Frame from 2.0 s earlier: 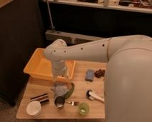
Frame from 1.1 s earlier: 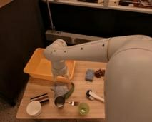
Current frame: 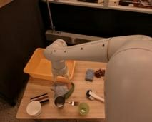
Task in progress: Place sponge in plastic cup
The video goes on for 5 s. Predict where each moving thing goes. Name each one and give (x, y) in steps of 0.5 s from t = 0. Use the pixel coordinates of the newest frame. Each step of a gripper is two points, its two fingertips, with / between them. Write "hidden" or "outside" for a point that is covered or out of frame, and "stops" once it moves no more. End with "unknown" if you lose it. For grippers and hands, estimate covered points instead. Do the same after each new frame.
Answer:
robot's right gripper: (54, 80)/(69, 79) (62, 79)/(77, 79) (74, 78)/(89, 80) (74, 78)/(89, 79) (78, 72)/(92, 74) (81, 71)/(93, 72) (81, 71)/(93, 72) (84, 69)/(95, 71) (84, 71)/(95, 73) (86, 73)/(92, 74) (88, 74)/(89, 75)

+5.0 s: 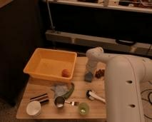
blue sponge: (89, 77) (85, 74) (84, 75) (84, 93) (84, 101) (84, 109) (83, 114) (84, 112) (85, 110) stops
robot's right gripper: (88, 74)/(89, 75) (87, 72)/(87, 72) (86, 72)/(87, 72) (87, 87)/(88, 87) (87, 93)/(88, 93) (86, 102)/(87, 102) (85, 107)/(86, 107) (87, 105)/(88, 105) (86, 104)/(87, 104) (83, 104)/(90, 103) (78, 105)/(94, 102)

